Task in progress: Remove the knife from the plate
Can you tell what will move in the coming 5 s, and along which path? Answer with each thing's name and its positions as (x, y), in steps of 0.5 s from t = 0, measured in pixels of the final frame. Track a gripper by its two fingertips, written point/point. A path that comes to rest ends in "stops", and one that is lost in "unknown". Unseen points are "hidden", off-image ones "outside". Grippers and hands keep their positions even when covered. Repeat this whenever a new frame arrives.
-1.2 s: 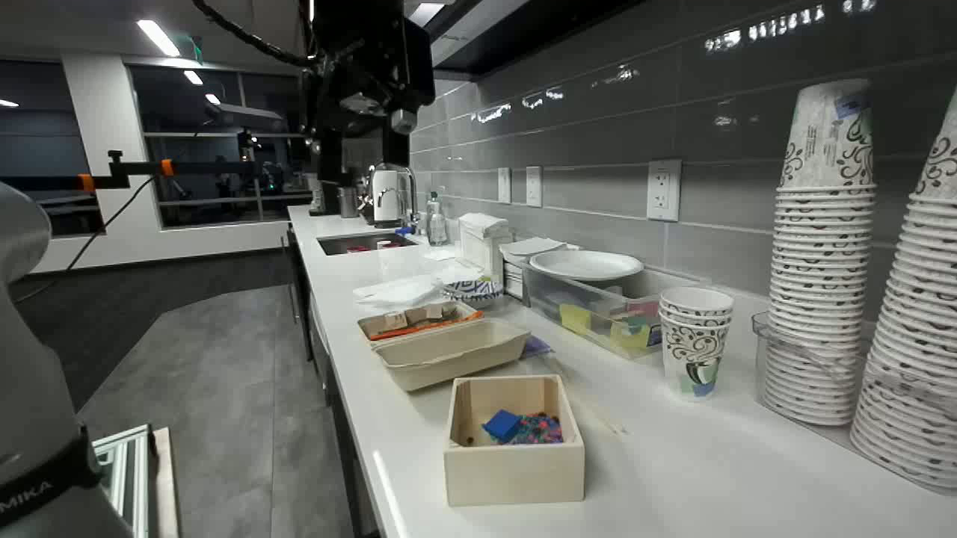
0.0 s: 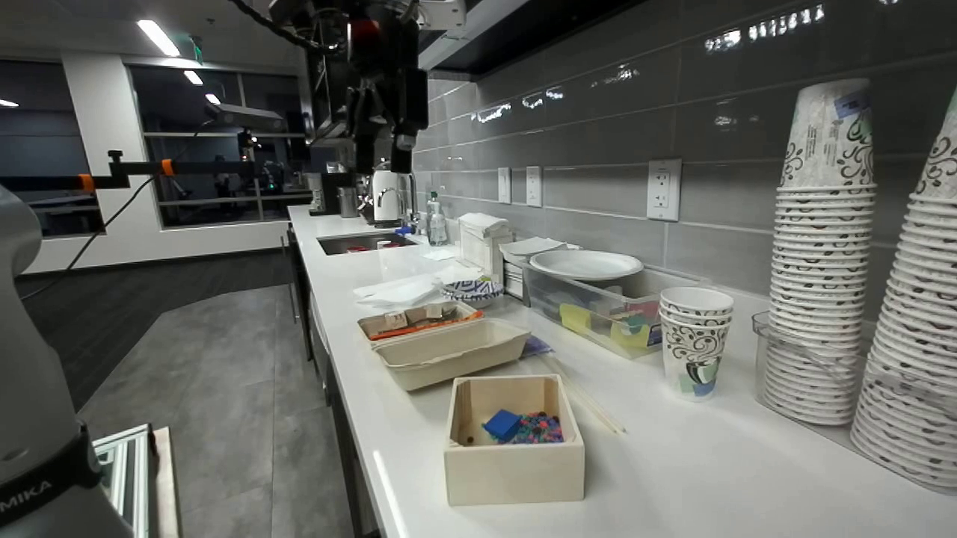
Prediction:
plastic knife: (464, 291) (464, 291) (464, 291) (464, 291) (464, 291) (464, 291) (464, 291) (464, 291) (459, 287) (452, 281) (438, 284)
gripper: (402, 174)/(367, 176) (428, 198)/(416, 193) (450, 225)/(441, 219) (455, 249)/(447, 246) (457, 246)/(450, 243) (464, 257)/(455, 253) (467, 277)/(460, 271) (462, 290)/(458, 284) (463, 297)/(462, 295) (456, 283)/(454, 281) (444, 277)/(442, 277)

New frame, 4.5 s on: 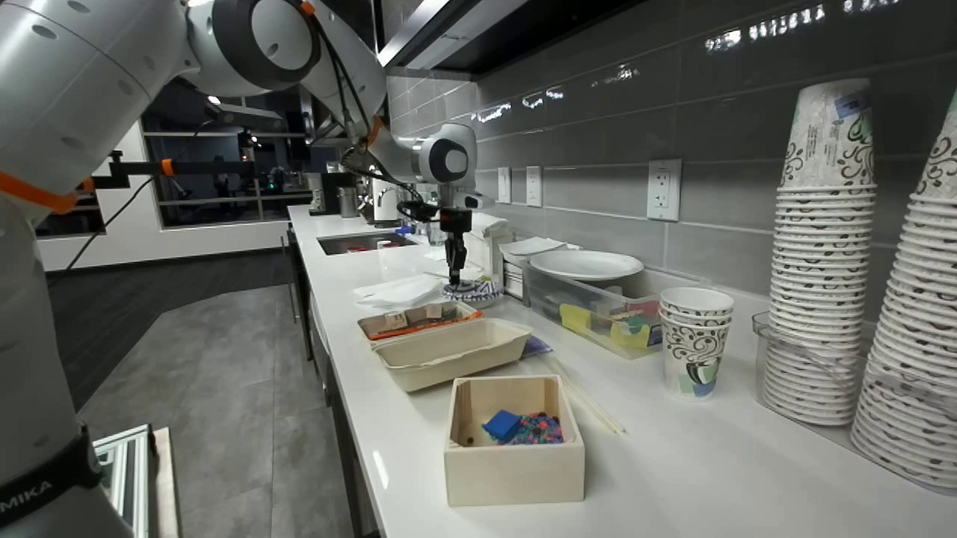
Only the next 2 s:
plastic knife: (453, 281) (439, 284) (428, 293) (425, 315) (426, 321)
gripper: (456, 284)/(455, 282) (445, 277)/(443, 277) (439, 295)/(435, 296) (439, 313)/(429, 315) (441, 277)/(420, 280)

